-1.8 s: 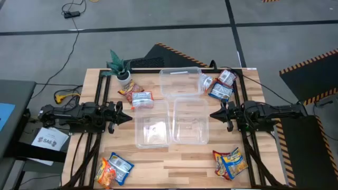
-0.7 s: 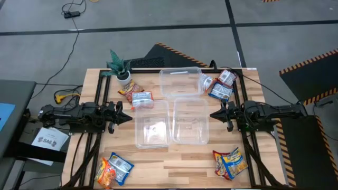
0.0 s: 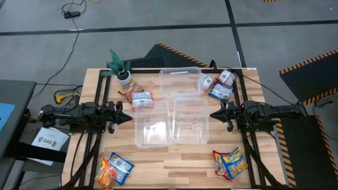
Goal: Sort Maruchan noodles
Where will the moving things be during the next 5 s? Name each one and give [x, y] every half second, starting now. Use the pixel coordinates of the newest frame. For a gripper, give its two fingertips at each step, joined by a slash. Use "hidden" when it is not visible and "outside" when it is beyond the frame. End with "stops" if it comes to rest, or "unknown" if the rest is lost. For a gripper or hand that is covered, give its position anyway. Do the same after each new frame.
orange noodle packet: [142, 100] [142, 100] [142, 100] [142, 99] [142, 98] [142, 92] [153, 73] [179, 79] [175, 91] stops
robot's left gripper: [132, 119]/[132, 119] [117, 86]/[117, 86] [127, 92]/[129, 92] [131, 95]/[138, 93] [136, 101]/[141, 100] [138, 91]/[138, 91] [147, 68]/[147, 68] [176, 76]/[177, 76] [176, 66]/[180, 69] [149, 60]/[152, 65] [142, 60]/[144, 65]
robot's right gripper: [210, 116]/[210, 115] [210, 116]/[210, 115] [210, 116]/[210, 115] [210, 116]/[210, 115] [210, 116]/[210, 115] [210, 116]/[210, 115] [210, 116]/[210, 115] [210, 116]/[210, 115] [210, 116]/[210, 115] [235, 74]/[234, 74] [221, 73]/[223, 73]

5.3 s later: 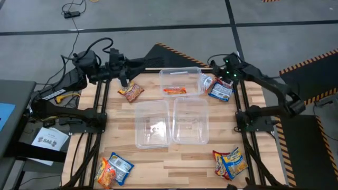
orange noodle packet: [206, 83] [206, 83] [206, 82] [202, 61] [190, 84] [188, 89] stops
robot's left gripper: [143, 63]/[145, 68] [143, 63]/[144, 67] [142, 62]/[143, 67] [141, 62]/[143, 67] [141, 62]/[143, 67] [143, 67]/[143, 72] [117, 127]/[120, 130] [107, 157]/[109, 164] [107, 158]/[105, 167] [107, 163]/[104, 171] [99, 170]/[99, 170]
robot's right gripper: [214, 76]/[219, 80] [206, 79]/[212, 83] [209, 79]/[209, 80] [206, 63]/[206, 63] [192, 75]/[196, 75] [205, 104]/[206, 101] [210, 115]/[211, 110] [207, 113]/[210, 107] [204, 115]/[208, 109] stops

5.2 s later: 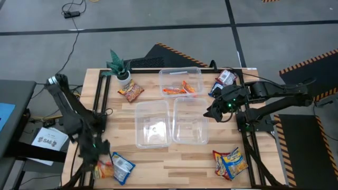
orange noodle packet: [104, 169] [119, 123] [143, 104] [167, 84] [174, 80] [170, 86] stops
robot's left gripper: [96, 166]/[96, 166] [110, 121]/[110, 121] [127, 95]/[127, 95] [166, 78]/[166, 78] [174, 76]/[174, 76] [170, 70]/[172, 74] [131, 79]/[138, 81] [121, 97]/[129, 94] [122, 98]/[129, 93] [127, 95]/[128, 95] [132, 94]/[132, 94]
robot's right gripper: [204, 116]/[207, 110] [204, 116]/[207, 110] [197, 104]/[201, 100] [192, 91]/[194, 86] stops

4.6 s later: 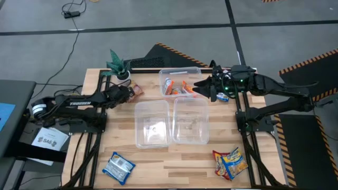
dark red noodle packet: [132, 91] [138, 91] [145, 97] [152, 126] [150, 124] stops
dark red noodle packet: [226, 79] [226, 79] [226, 79] [226, 79] [226, 79] [226, 79] [226, 79] [225, 78] [218, 78] [201, 80] [185, 82]
blue noodle packet: [221, 92] [221, 92] [221, 92] [221, 92] [221, 92] [221, 92] [221, 92] [217, 94] [214, 97] stops
robot's left gripper: [128, 95]/[128, 95] [132, 93]/[132, 93] [139, 97]/[139, 97] [149, 119]/[149, 121] [145, 100]/[146, 109] [132, 86]/[134, 94] [133, 85]/[136, 93] stops
robot's right gripper: [192, 89]/[194, 84] [192, 89]/[194, 84] [192, 89]/[194, 84] [193, 87]/[194, 83] [207, 67]/[215, 66] [217, 80]/[226, 83] [220, 77]/[229, 80] [223, 83]/[226, 84] [224, 70]/[224, 70] [216, 66]/[216, 66] [197, 71]/[197, 71]

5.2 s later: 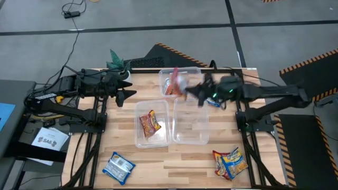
dark red noodle packet: [178, 83] [168, 106] [157, 128] [155, 133] stops
dark red noodle packet: [224, 165] [224, 165] [224, 165] [224, 165] [224, 165] [224, 165] [225, 164] [227, 162] [219, 157] [171, 139] [154, 119]
robot's left gripper: [133, 84]/[136, 91] [133, 81]/[137, 87] [134, 86]/[137, 91] [136, 101]/[135, 110] [137, 100]/[137, 109] [137, 99]/[138, 107] [137, 98]/[138, 106] [137, 98]/[138, 106] [137, 97]/[138, 105] [137, 93]/[139, 100] [137, 94]/[140, 102]
robot's right gripper: [183, 89]/[183, 89] [158, 123]/[158, 123] [161, 126]/[161, 117] [209, 160]/[213, 152] [215, 173]/[221, 164] [217, 166]/[221, 156] [216, 164]/[220, 155] [219, 159]/[219, 159] [224, 154]/[224, 154] [174, 135]/[174, 135] [156, 115]/[156, 115]

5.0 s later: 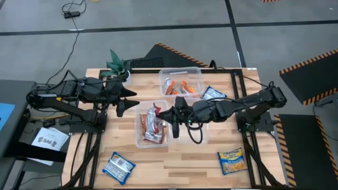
dark red noodle packet: [154, 119] [154, 116] [155, 114] [156, 111] [154, 115] [152, 119] stops
robot's left gripper: [137, 94]/[140, 102] [137, 94]/[140, 101] [137, 92]/[140, 99] [136, 91]/[140, 98] [136, 91]/[140, 99] [149, 102]/[147, 112] [142, 99]/[140, 108] stops
robot's right gripper: [156, 115]/[156, 115] [156, 111]/[156, 111] [158, 104]/[158, 104] [158, 106]/[158, 106] [158, 109]/[163, 100] [184, 108]/[188, 97] [189, 107]/[192, 96] [191, 108]/[195, 99] [218, 94]/[230, 92] [218, 95]/[227, 99] [216, 99]/[224, 104]

